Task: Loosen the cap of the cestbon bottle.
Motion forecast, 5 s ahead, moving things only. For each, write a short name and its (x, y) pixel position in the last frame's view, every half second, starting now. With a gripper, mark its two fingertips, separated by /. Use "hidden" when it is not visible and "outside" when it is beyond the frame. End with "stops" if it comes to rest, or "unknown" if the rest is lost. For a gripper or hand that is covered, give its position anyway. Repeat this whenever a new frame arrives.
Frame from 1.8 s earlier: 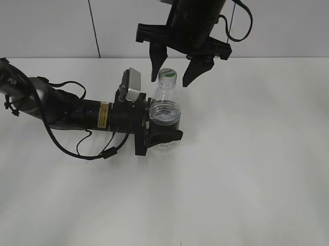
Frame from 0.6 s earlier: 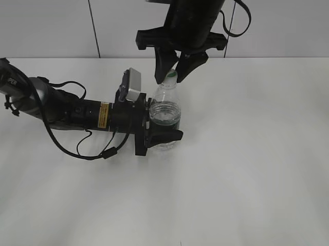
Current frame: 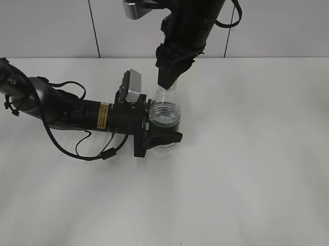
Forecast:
clear water bottle with green label: (165, 113) (165, 114) (165, 116) (165, 118) (166, 117) (165, 111) (165, 106) (164, 103) stops
white and green bottle cap: (168, 80) (168, 80) (168, 75) (168, 70) (170, 60) (207, 46) (242, 60) (250, 101) (246, 122) stops
robot's left gripper: (181, 122)/(183, 136) (181, 123)/(183, 137) (181, 125)/(182, 139) (181, 126)/(182, 141) (181, 126)/(182, 140) (181, 120)/(183, 134) (181, 116)/(184, 129) (181, 110)/(184, 123) stops
robot's right gripper: (164, 86)/(170, 76) (168, 87)/(168, 75) (171, 88)/(165, 76) (170, 79)/(164, 67) (172, 70)/(167, 57) (203, 54)/(208, 45) (235, 63)/(246, 60) (243, 112)/(254, 110) (239, 128)/(249, 127) (238, 126)/(249, 125) (235, 126)/(252, 124)

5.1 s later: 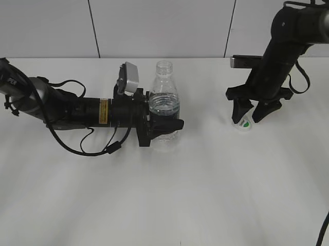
clear water bottle with green label: (164, 102) (164, 105) (164, 109) stops
robot's left gripper: (181, 110)/(184, 123) (181, 113)/(184, 126) (182, 111)/(185, 126) (181, 108)/(186, 124) (183, 95)/(188, 111) (185, 66)/(190, 80) (155, 34)/(165, 39) (85, 52)/(100, 51) (68, 50)/(85, 47) (67, 47)/(81, 43) (64, 47)/(77, 43)
robot's right gripper: (235, 122)/(252, 121) (243, 88)/(260, 85) (248, 73)/(267, 70) (250, 70)/(269, 66) (251, 70)/(270, 67) (255, 58)/(274, 54) (258, 53)/(277, 49) (260, 56)/(279, 53) (261, 51)/(282, 48) (288, 48)/(311, 45) outside

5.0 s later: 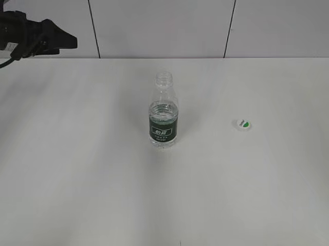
robot's left gripper: (64, 47)/(77, 43) (64, 42)/(76, 38) (60, 29)/(73, 25) (62, 29)/(74, 25) (61, 28)/(73, 24) (45, 24)/(59, 21) (38, 21)/(52, 18) (36, 10)/(54, 10) (29, 30)/(48, 29) (22, 47)/(43, 48) (21, 64)/(42, 65)

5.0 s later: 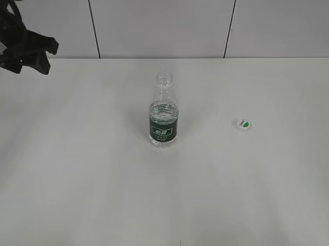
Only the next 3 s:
robot's left gripper: (24, 64)/(45, 65) outside outside outside stops

